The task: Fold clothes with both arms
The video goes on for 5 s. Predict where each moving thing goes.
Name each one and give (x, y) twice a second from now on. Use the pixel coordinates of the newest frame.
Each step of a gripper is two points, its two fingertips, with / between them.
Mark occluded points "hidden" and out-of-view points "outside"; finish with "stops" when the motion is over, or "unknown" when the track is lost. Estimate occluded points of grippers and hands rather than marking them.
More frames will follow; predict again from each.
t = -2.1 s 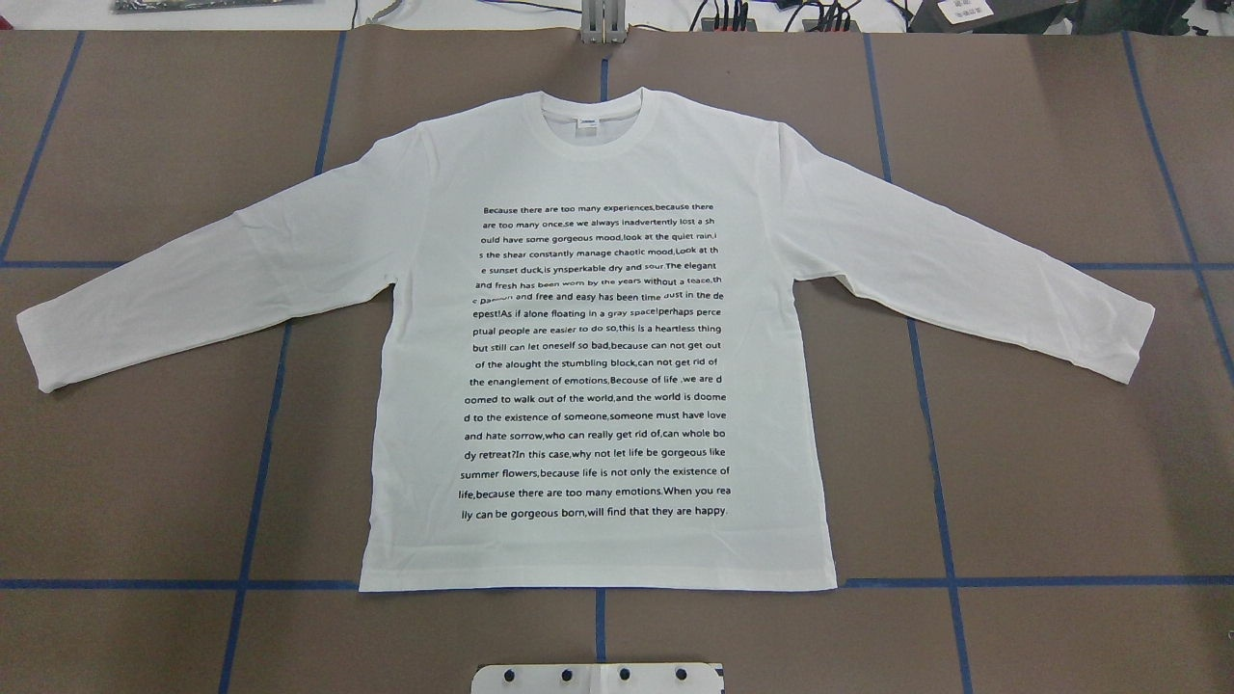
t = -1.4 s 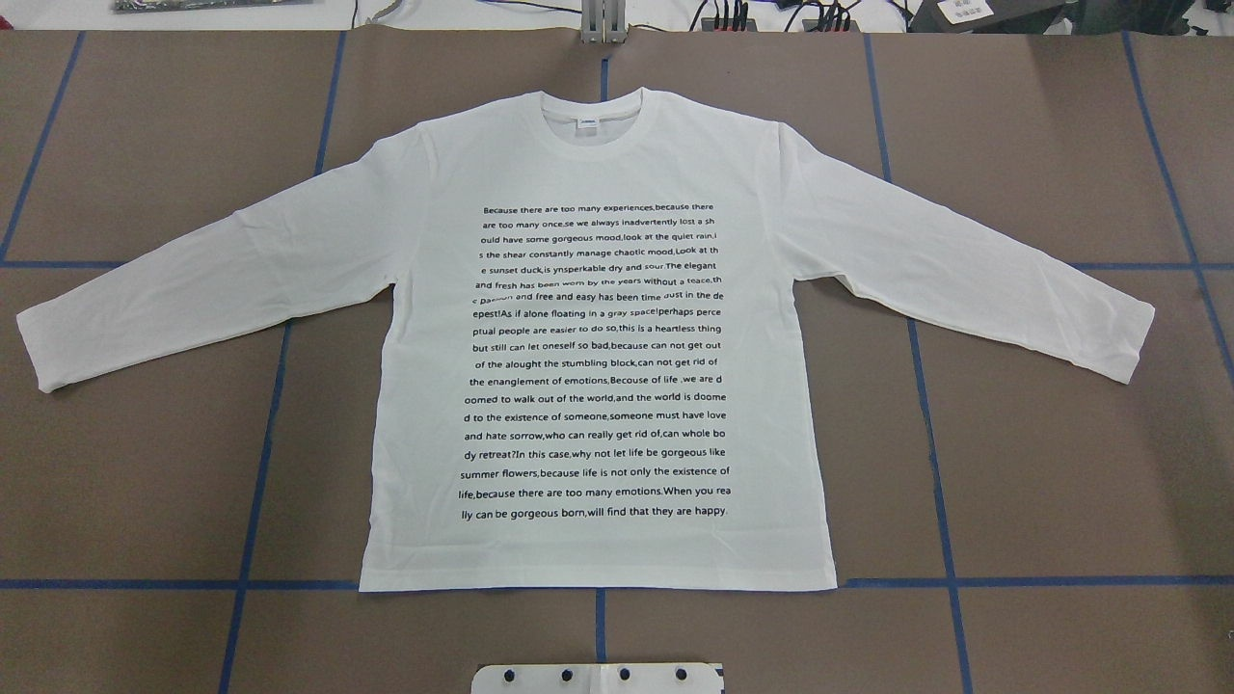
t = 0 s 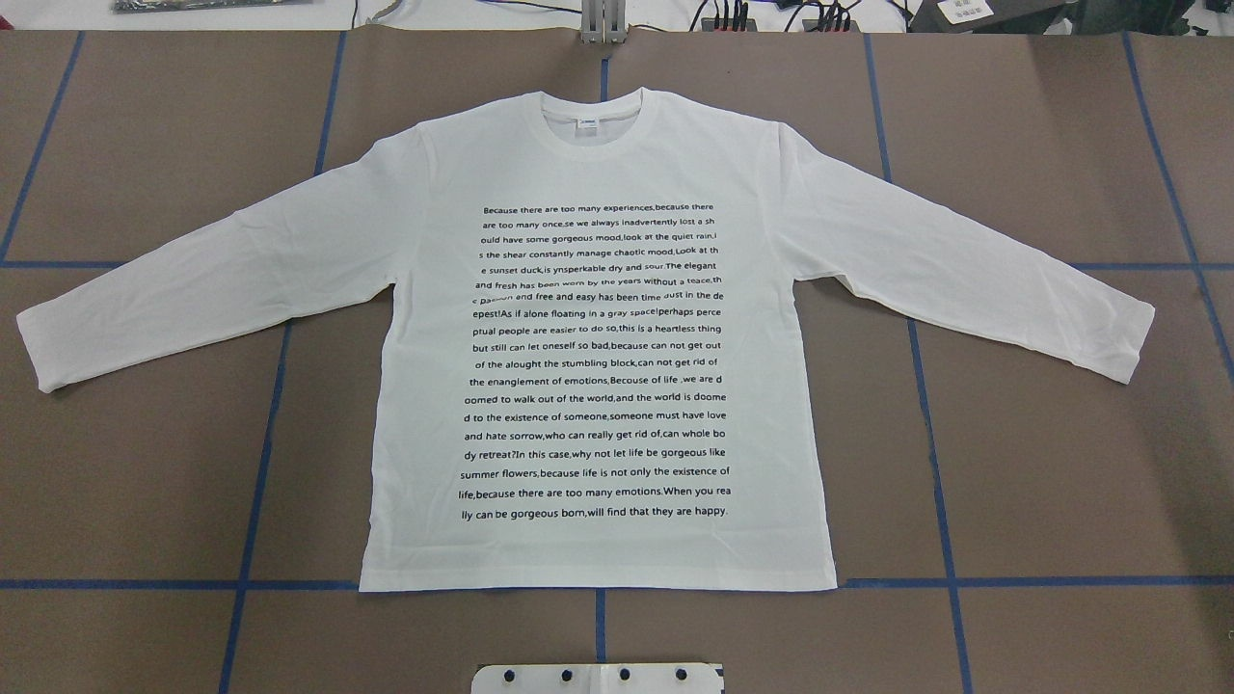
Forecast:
white long-sleeve shirt: (594, 335) (594, 335) (594, 335) (594, 335) (594, 335) (594, 335) (592, 335) (583, 334) (566, 333) (547, 338) (545, 340)
robot's right gripper: outside (1195, 308)/outside (1124, 332)/(1194, 344) (1102, 347)/(1162, 357) (1099, 351)/(1151, 358) (1118, 355)/(1123, 356) (1103, 334)/(1104, 335) (1006, 223)/(1007, 224) (826, 139)/(827, 139) (625, 155)/(626, 155) (526, 209)/(527, 209)

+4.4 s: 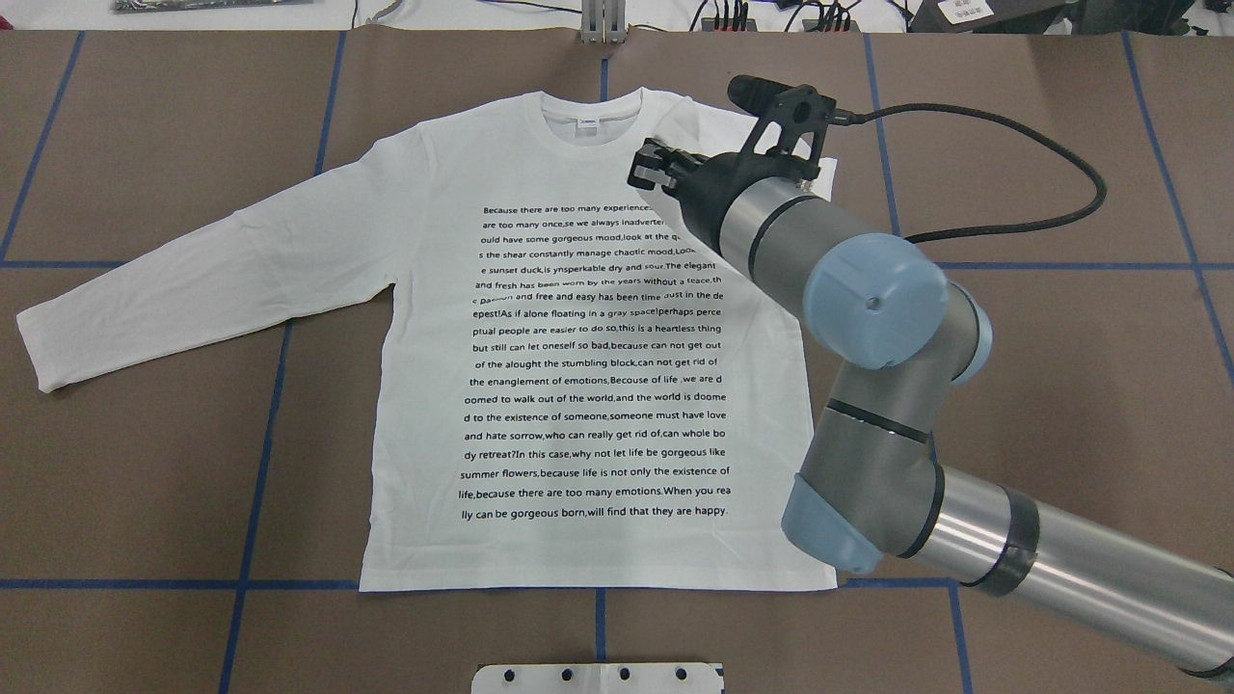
robot's left gripper: outside outside outside outside outside outside outside outside outside/(6, 330) outside/(55, 370) (10, 364)/(70, 387)
robot's right gripper: (646, 149)/(648, 149) (537, 205)/(538, 205) (487, 228)/(488, 228) (451, 257)/(470, 258) (421, 265)/(451, 269) (471, 240)/(551, 257) (692, 186)/(776, 201) (969, 160)/(1057, 156) (1200, 213)/outside outside outside

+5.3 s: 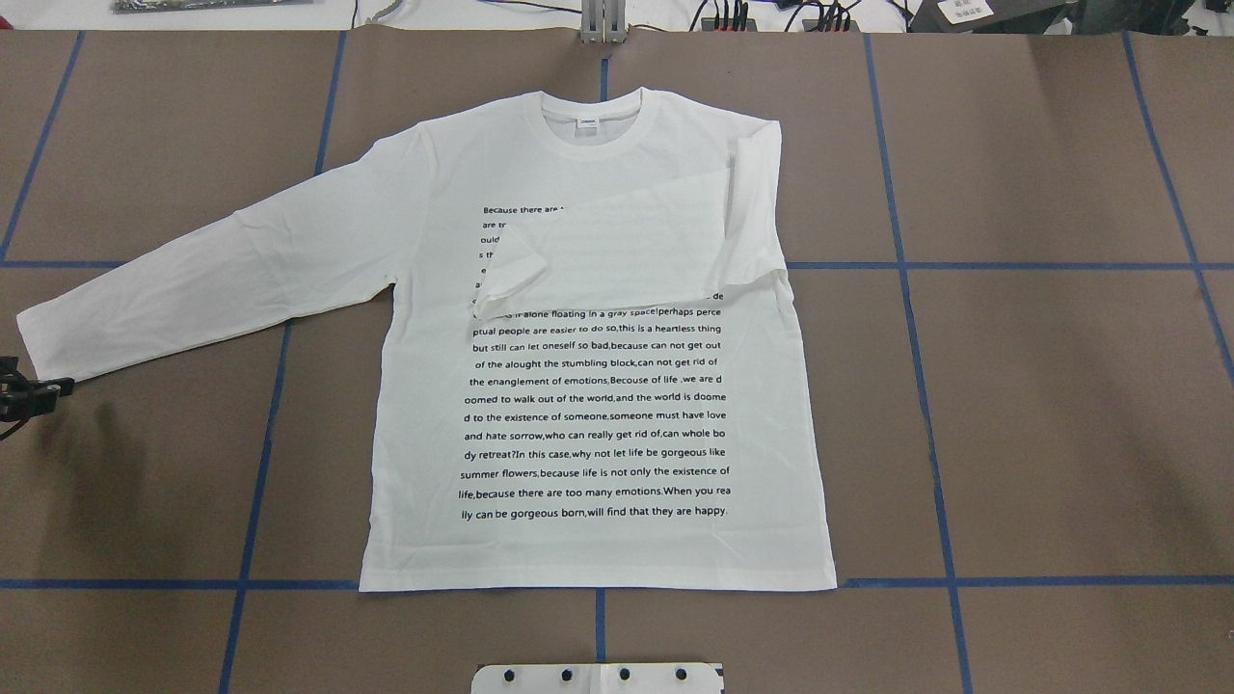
white long-sleeve shirt: (544, 341) (544, 341) (545, 341) (546, 341) (555, 339) (572, 341) (589, 347) stops
robot's left gripper: (17, 367)/(71, 389) (26, 371)/(73, 391) (38, 376)/(72, 390) (65, 379)/(65, 379) (142, 335)/(143, 335) (297, 265)/(298, 266) (493, 216)/(494, 216) (625, 235)/(626, 234) (673, 288)/(674, 287) (666, 328)/(705, 325) (591, 297)/(663, 307)
robot's right gripper: outside outside outside outside outside outside outside outside outside outside (1185, 214)/outside

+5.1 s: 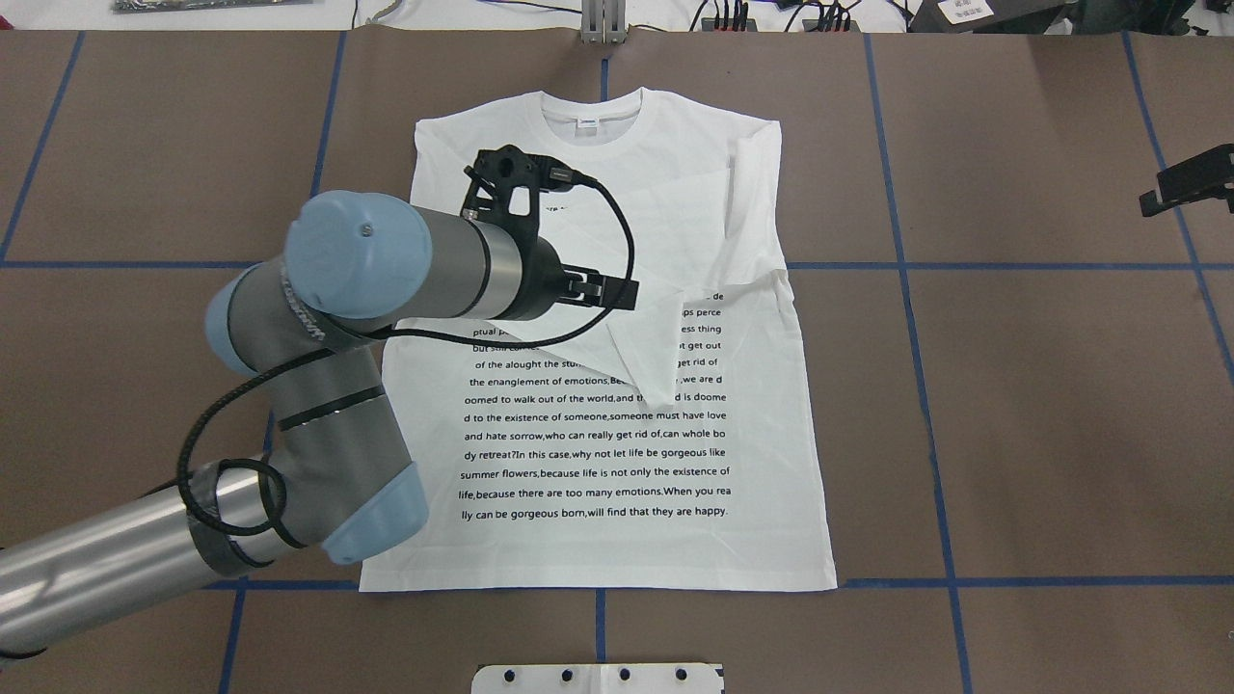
robot's left gripper: (556, 277)/(627, 291) (407, 217)/(473, 251) (291, 191)/(348, 238) (265, 185)/(321, 234) stops
robot's right gripper: (1137, 209)/(1217, 206) (903, 229)/(983, 236) (740, 286)/(819, 296) (649, 282)/(719, 296) (603, 297)/(664, 310) (599, 317)/(655, 328) (600, 314)/(651, 324) (609, 318)/(636, 323) (626, 324)/(634, 326) (681, 319)/(682, 319) (741, 328)/(743, 329)

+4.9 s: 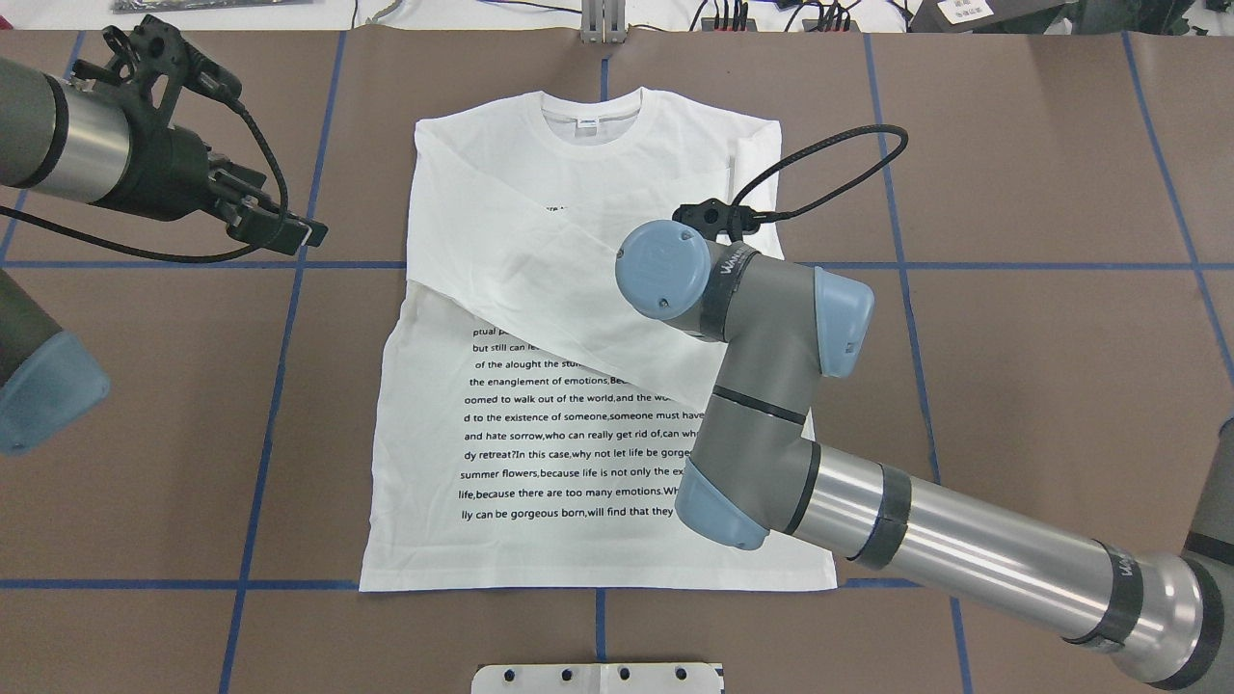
robot's left gripper: (265, 187)/(322, 235) (266, 188)/(322, 235) (290, 229)/(353, 263) (330, 362)/(400, 384) (333, 471)/(406, 485) (333, 521)/(400, 532) (348, 553)/(388, 559) (353, 558)/(384, 564) (356, 566)/(387, 571) (358, 574)/(386, 579) (368, 577)/(380, 579)
robot's right gripper: (734, 327)/(735, 327) (729, 326)/(763, 328) (746, 343)/(827, 348) (763, 426)/(840, 435) (772, 480)/(849, 488) stops

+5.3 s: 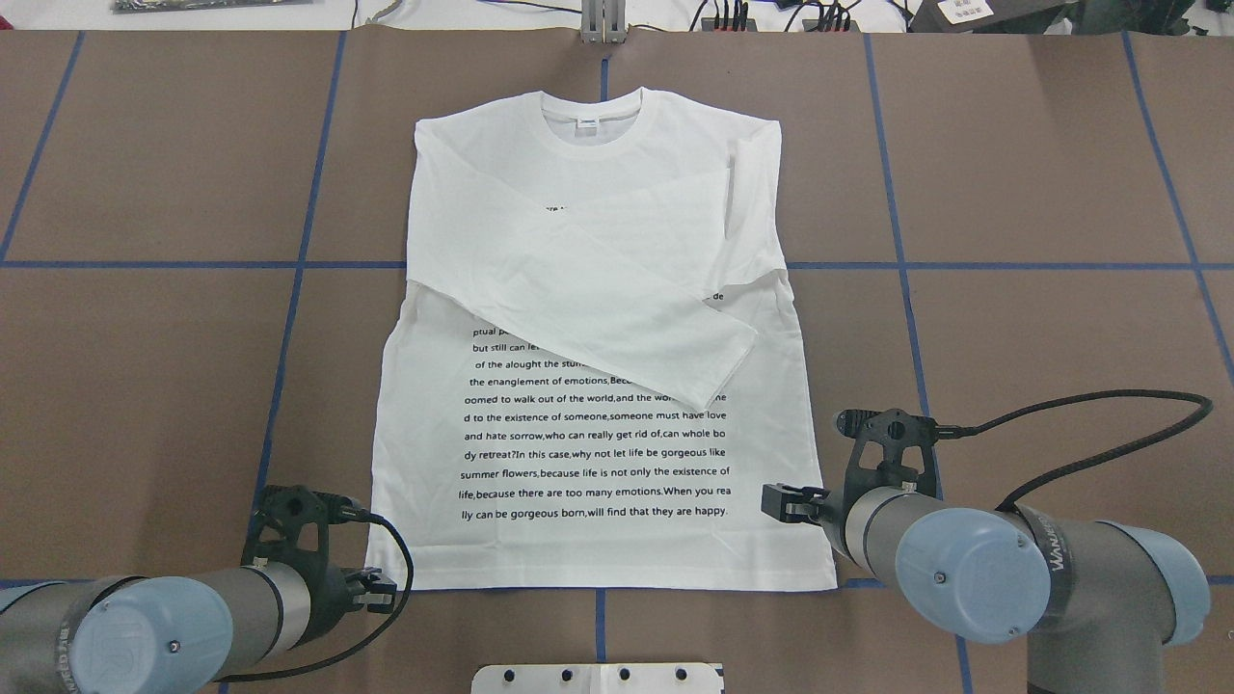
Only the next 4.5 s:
white long-sleeve shirt: (598, 351) (598, 351) (598, 351) (598, 351) (598, 351) (598, 351) (602, 373) (615, 439) (615, 432) (607, 358)
robot's left gripper: (377, 576)/(378, 577) (383, 570)/(384, 570) (383, 558)/(384, 558) (381, 555)/(381, 555) (381, 554)/(381, 554) (381, 554)/(382, 554) (386, 556)/(387, 556) (327, 618)/(327, 618) (360, 536)/(360, 537) (356, 326)/(356, 326)
robot's right gripper: (779, 494)/(857, 502) (785, 511)/(862, 520) (779, 548)/(840, 556) (793, 563)/(848, 569) (800, 569)/(843, 573) (815, 573)/(818, 573) (820, 572)/(823, 573) (889, 614)/(893, 614) (911, 523)/(915, 524) (884, 361)/(888, 362)

